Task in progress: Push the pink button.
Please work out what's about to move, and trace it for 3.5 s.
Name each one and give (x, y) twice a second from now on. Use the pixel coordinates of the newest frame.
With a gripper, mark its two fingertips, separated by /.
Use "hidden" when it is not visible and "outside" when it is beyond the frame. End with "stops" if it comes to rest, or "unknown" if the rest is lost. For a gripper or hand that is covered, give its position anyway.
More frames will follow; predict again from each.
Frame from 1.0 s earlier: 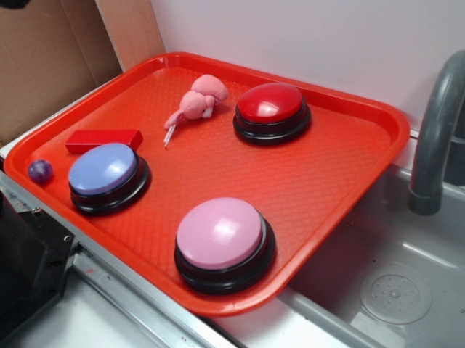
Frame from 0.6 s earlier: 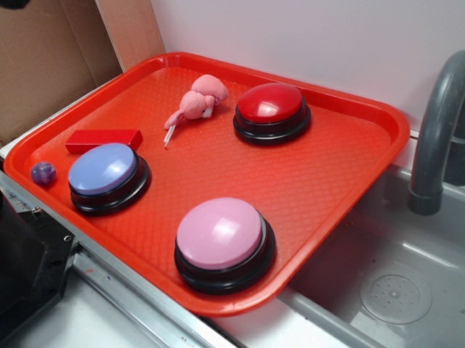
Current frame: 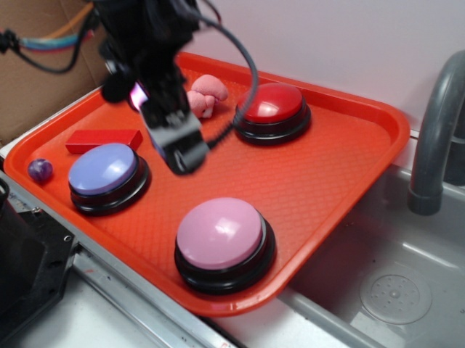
robot's right gripper: (154, 112)/(186, 157) (189, 186)/(214, 234) (229, 207)/(252, 255) (201, 179)/(222, 228) (180, 158)/(199, 203) (159, 136)/(176, 178) (139, 120)/(157, 159) (125, 99)/(143, 133)

